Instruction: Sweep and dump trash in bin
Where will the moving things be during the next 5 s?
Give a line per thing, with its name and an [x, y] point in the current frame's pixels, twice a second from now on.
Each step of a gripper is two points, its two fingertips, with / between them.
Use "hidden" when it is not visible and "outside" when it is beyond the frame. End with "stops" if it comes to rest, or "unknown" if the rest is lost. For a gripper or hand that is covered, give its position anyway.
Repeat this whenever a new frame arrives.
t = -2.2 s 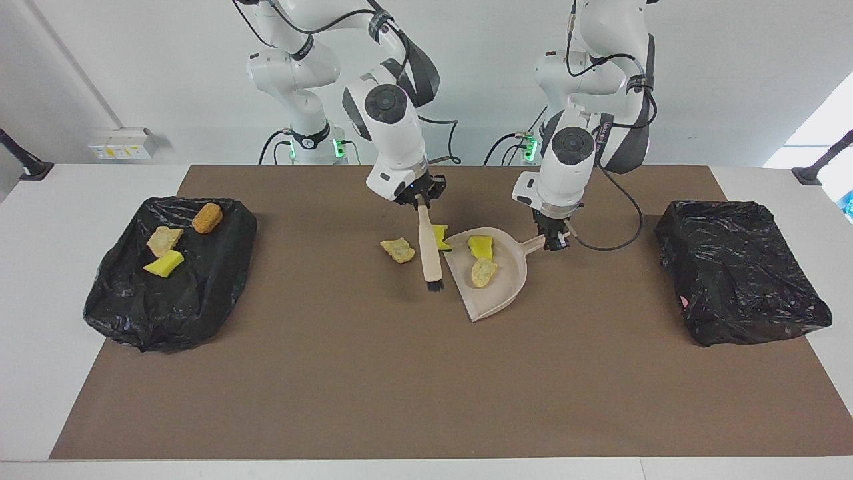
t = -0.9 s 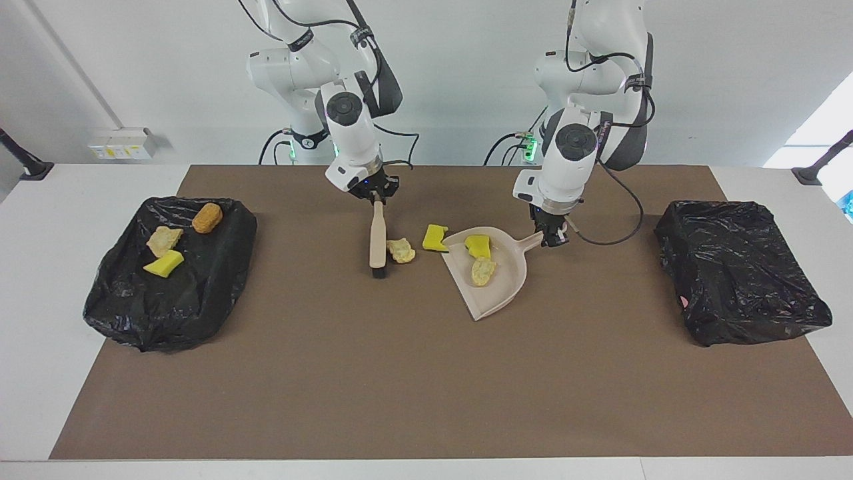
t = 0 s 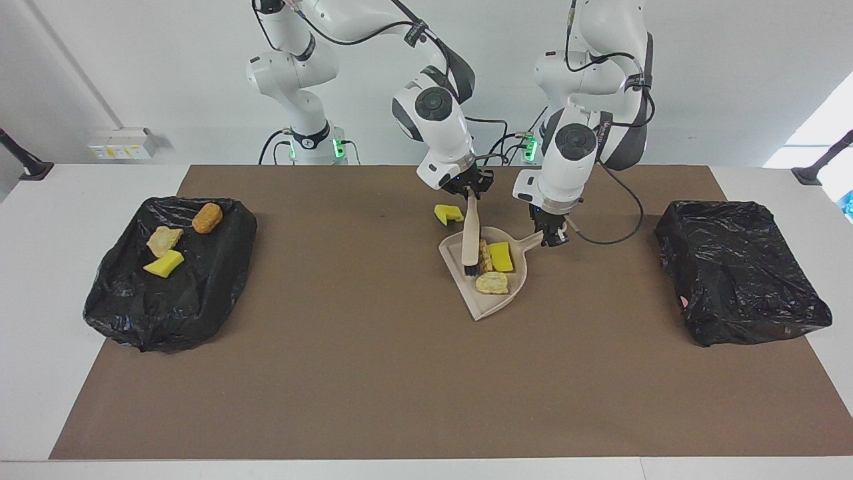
beige hand brush: [471, 233] [453, 226] [425, 224] [448, 193] [452, 192] [432, 217] [403, 229] [370, 237] [383, 229] [408, 225] [453, 220]
beige dustpan: [489, 268] [494, 271] [505, 278] [549, 268] [604, 249] [577, 234] [526, 242] [490, 253] [484, 244] stops
yellow-green sponge piece: [448, 213] [445, 211] [445, 211] [444, 211] [443, 212] [419, 228] [416, 233] [416, 233] [416, 233] [431, 232] [465, 235]
yellow sponge piece: [500, 256] [499, 257] [509, 263] [551, 251] [604, 232] [582, 221] [533, 230] [497, 240] [492, 233] [488, 232] [496, 233]
croissant piece: [482, 256] [481, 264] [486, 272] [529, 263] [582, 245] [559, 230] [510, 237] [474, 248] [468, 239] [464, 236] [477, 237]
croissant piece: [492, 283] [498, 282] [511, 288] [561, 279] [616, 261] [585, 249] [533, 254] [498, 264] [488, 256] stops
robot's left gripper: [539, 236]/[545, 245] [540, 236]/[546, 245] [556, 239]/[563, 249] [593, 223]/[603, 231] [650, 200]/[661, 209] [637, 198]/[645, 208] [571, 212]/[578, 221] [538, 218]/[545, 227] [536, 217]/[541, 226] stops
robot's right gripper: [468, 199]/[477, 198] [449, 186]/[459, 185] [424, 186]/[434, 186] [429, 164]/[438, 162] [427, 164]/[434, 159] [406, 194]/[413, 189] [383, 197]/[392, 193] [360, 202]/[369, 200] [385, 193]/[394, 194] [413, 190]/[422, 191] [450, 184]/[459, 182]

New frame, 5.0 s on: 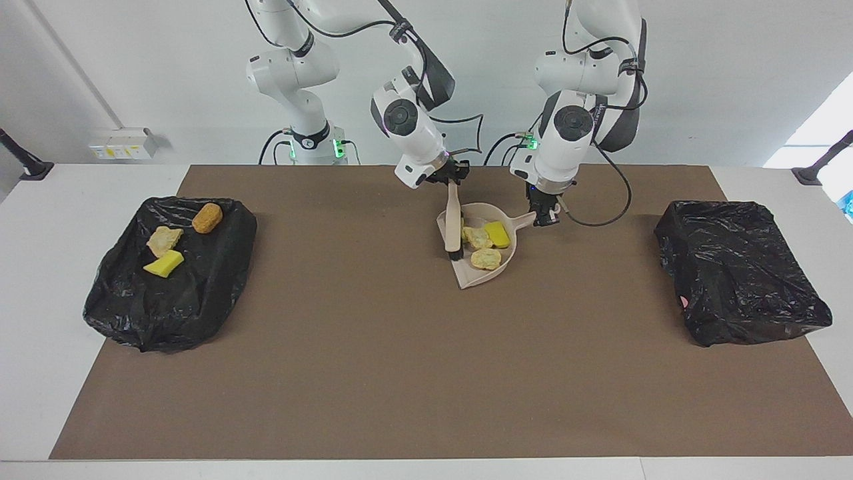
beige hand brush: [453, 220] [469, 213] [465, 207] [462, 205] [438, 201] [440, 193] [449, 193] stops
beige dustpan: [481, 241] [481, 243] [485, 249] [491, 256] [530, 271] [591, 276] [652, 264] [711, 244] [752, 229] [771, 221] [787, 222]
yellow-green sponge piece: [465, 235] [478, 228] [458, 235] [458, 244] [494, 262] [549, 272] [608, 260] [668, 235] [708, 216] [724, 204] [738, 202]
yellow sponge piece: [496, 233] [502, 241] [498, 241] [503, 246] [539, 257] [593, 259] [650, 245] [707, 226] [750, 212] [776, 205] [792, 210]
croissant piece: [477, 237] [488, 239] [481, 247] [483, 253] [522, 272] [581, 279] [639, 266] [697, 244] [736, 228] [755, 218] [764, 221]
croissant piece: [485, 259] [488, 263] [492, 267] [501, 272] [548, 286] [613, 289] [674, 278] [732, 259] [771, 245] [788, 237] [793, 242]
robot's left gripper: [533, 216]/[538, 225] [534, 216]/[539, 226] [533, 217]/[539, 225] [534, 217]/[542, 226] [554, 223]/[564, 230] [612, 217]/[624, 222] [665, 198]/[678, 203] [725, 182]/[738, 188] [774, 165]/[786, 172] [815, 160]/[828, 169] outside
robot's right gripper: [450, 184]/[458, 182] [466, 177]/[475, 175] [456, 168]/[465, 166] [457, 167]/[466, 164] [422, 169]/[432, 168] [429, 158]/[437, 157] [443, 166]/[451, 166] [435, 159]/[465, 159] [404, 148]/[440, 145] [351, 161]/[392, 153] [297, 175]/[342, 166]

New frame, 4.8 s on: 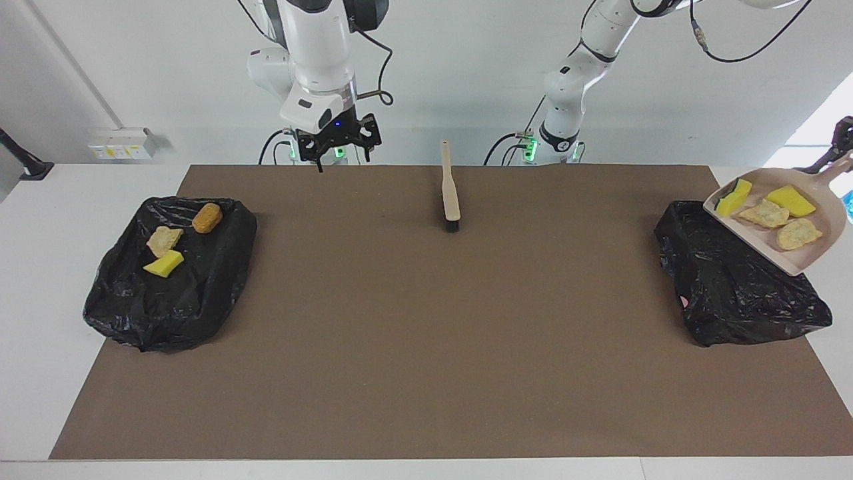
beige dustpan: [782, 216] [792, 230] [802, 242] [810, 249] [816, 249] [826, 245] [831, 241] [825, 240] [811, 242] [777, 242] [710, 241]
yellow-green sponge piece: [733, 197] [744, 208] [754, 218] [762, 225] [769, 225] [780, 224] [783, 221] [775, 229] [767, 240] hidden hidden
yellow sponge piece: [790, 201] [794, 220] [795, 237] [790, 248] [796, 248] [807, 246] [806, 244] [780, 251] [750, 260] [750, 260] hidden
croissant piece: [765, 213] [764, 229] [751, 250] [718, 275] [718, 275] [718, 275] [718, 275] [718, 275] [718, 275] [718, 275] hidden
croissant piece: [797, 233] [789, 252] [772, 276] [742, 305] stops
robot's left gripper: [840, 158]/outside outside outside outside outside outside outside outside outside [850, 167]/outside [766, 170]/[783, 177]
robot's right gripper: [322, 169]/[365, 159] [282, 179]/[327, 171] [257, 187]/[303, 181] [228, 191]/[274, 189] [207, 182]/[252, 182] [200, 157]/[247, 158] [194, 162]/[242, 163] stops

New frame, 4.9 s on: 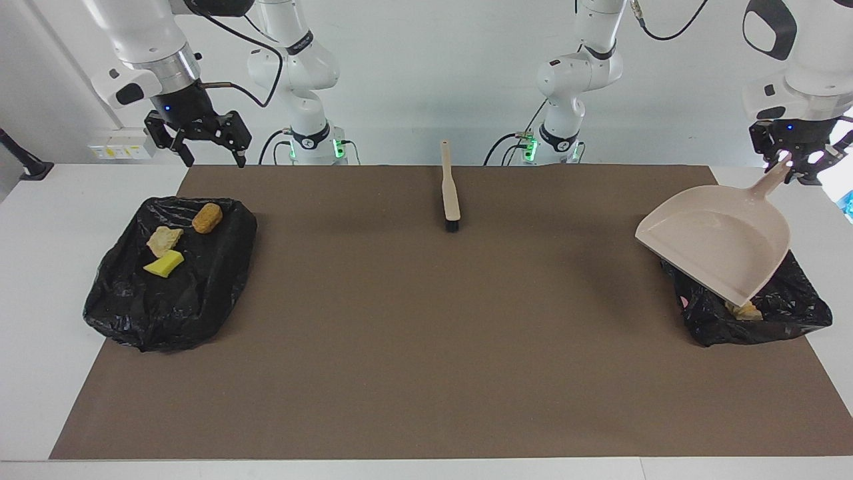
beige dustpan: [720, 239] [661, 254] [586, 275] [508, 295] [476, 304] [468, 306] stops
robot's left gripper: [778, 170]/[795, 177] [673, 183]/[689, 187] [570, 211]/[584, 212] [492, 236]/[504, 237] [467, 244]/[479, 246] [460, 251]/[472, 252] [457, 251]/[469, 252] [456, 253]/[470, 254] [469, 257]/[504, 256] [546, 242]/[583, 239] [593, 226]/[631, 226]

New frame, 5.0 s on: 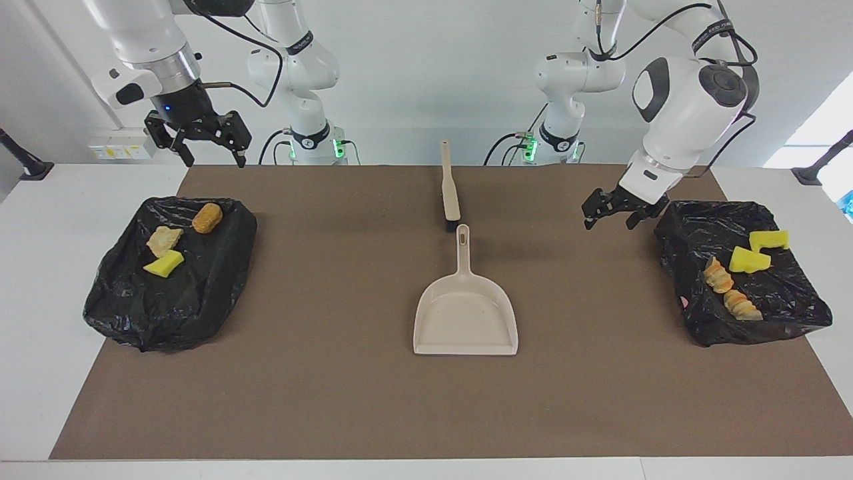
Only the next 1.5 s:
robot's left gripper: [592, 227]/[631, 226] [626, 205]/[668, 206] [645, 172]/[690, 173] [647, 155]/[693, 156]

